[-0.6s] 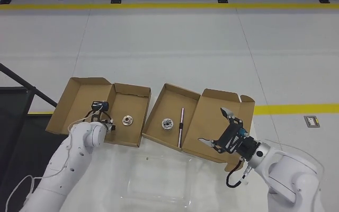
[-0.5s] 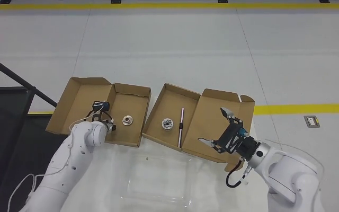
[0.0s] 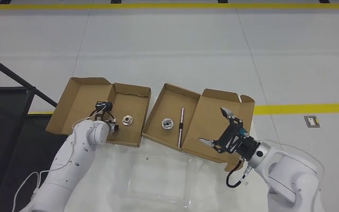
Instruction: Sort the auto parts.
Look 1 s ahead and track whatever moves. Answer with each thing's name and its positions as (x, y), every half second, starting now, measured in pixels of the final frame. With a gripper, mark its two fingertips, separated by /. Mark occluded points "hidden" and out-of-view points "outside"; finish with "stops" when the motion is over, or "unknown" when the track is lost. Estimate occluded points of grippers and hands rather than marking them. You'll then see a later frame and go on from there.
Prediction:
robot's left gripper: (110, 124)/(118, 124) (113, 117)/(120, 118) (113, 119)/(121, 119)

